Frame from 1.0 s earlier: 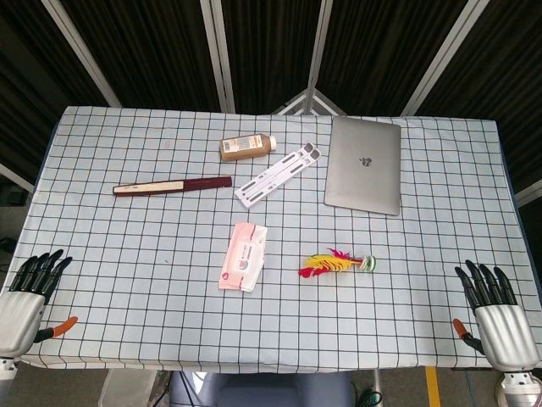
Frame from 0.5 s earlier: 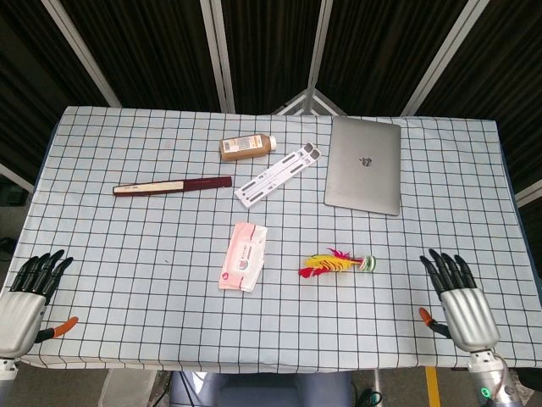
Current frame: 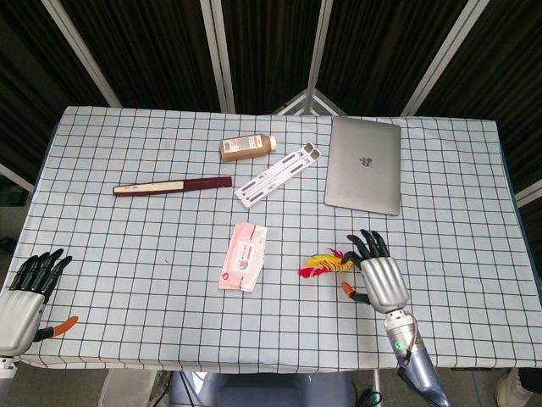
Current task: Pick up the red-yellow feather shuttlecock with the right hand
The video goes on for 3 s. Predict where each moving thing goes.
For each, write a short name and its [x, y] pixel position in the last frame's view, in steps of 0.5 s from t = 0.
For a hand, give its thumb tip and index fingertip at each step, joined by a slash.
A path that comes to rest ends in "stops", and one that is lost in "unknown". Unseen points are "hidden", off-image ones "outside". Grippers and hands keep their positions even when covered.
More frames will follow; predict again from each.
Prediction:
red-yellow feather shuttlecock: [336, 264] [336, 264] [335, 265] [340, 268] [365, 244] [391, 242] [400, 252]
right robot hand: [344, 283]/[343, 263] [313, 272]/[314, 259] [313, 269]/[313, 265] [321, 258]/[323, 255] [384, 237]/[387, 234] [412, 248]/[412, 236] [434, 265]/[446, 217]

